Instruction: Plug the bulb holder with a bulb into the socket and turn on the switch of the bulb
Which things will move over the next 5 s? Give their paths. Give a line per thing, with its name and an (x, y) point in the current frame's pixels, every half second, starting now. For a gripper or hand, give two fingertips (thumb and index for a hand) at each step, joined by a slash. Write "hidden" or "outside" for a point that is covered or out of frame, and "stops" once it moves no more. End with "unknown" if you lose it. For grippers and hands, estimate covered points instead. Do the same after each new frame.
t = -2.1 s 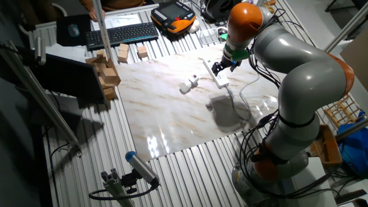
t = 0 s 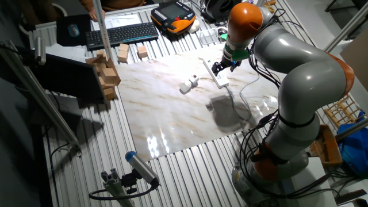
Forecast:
gripper: (216, 75)/(230, 71) (216, 75)/(230, 71) (216, 75)/(230, 71) (217, 76)/(228, 72) (220, 76)/(225, 74) (223, 75)/(223, 75) (223, 75)/(223, 75) (223, 75)/(223, 75) (221, 75)/(221, 75) (208, 73)/(208, 73) (200, 74)/(201, 74)

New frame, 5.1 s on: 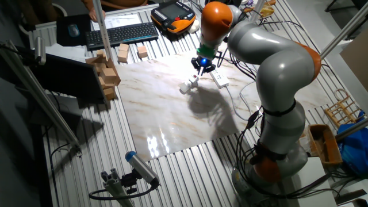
gripper: (199, 74)/(201, 75) (198, 74)/(201, 76) (198, 74)/(201, 76) (190, 71)/(195, 77) (188, 70)/(195, 79) (189, 71)/(194, 81) (188, 72)/(193, 81) (188, 73)/(194, 81) (190, 73)/(196, 82) stops

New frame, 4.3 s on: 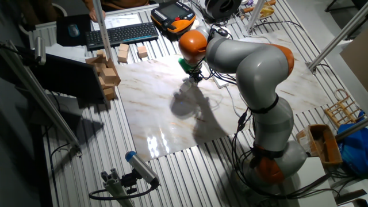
white bulb holder with bulb: (189, 84) (189, 83) (190, 83) (198, 77) (203, 75) (203, 76) (204, 76) (206, 73) (208, 71) stops
gripper: (191, 75)/(196, 81) (191, 75)/(196, 81) (195, 73)/(199, 79) (202, 69)/(206, 75) (208, 70)/(211, 75) (207, 70)/(211, 75) (207, 70)/(211, 75) (212, 66)/(216, 72) stops

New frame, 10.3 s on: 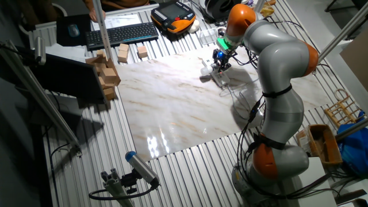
gripper: (214, 66)/(218, 72) (214, 67)/(219, 73) (213, 68)/(218, 74) (213, 68)/(217, 73) (213, 68)/(217, 73) (212, 66)/(218, 74) (214, 64)/(221, 72) (217, 66)/(221, 70) (217, 65)/(223, 70) (217, 64)/(226, 71) (217, 65)/(226, 72)

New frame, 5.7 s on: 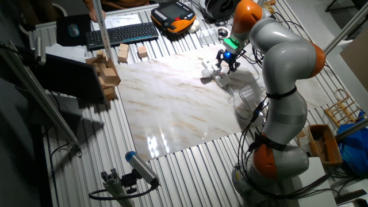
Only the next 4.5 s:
human hand: (105, 17)/(98, 21) (105, 17)/(98, 21) (105, 17)/(98, 21) (105, 17)/(98, 21) (105, 17)/(98, 21) (109, 16)/(103, 21) (117, 14)/(113, 20) (125, 15)/(121, 23) (132, 22)/(128, 30) (143, 23)/(142, 30)
gripper: (218, 67)/(227, 74) (219, 68)/(227, 75) (219, 68)/(226, 75) (219, 68)/(225, 73) (217, 67)/(223, 72) (215, 70)/(217, 71) (212, 74)/(212, 74) (210, 76)/(210, 76) stops

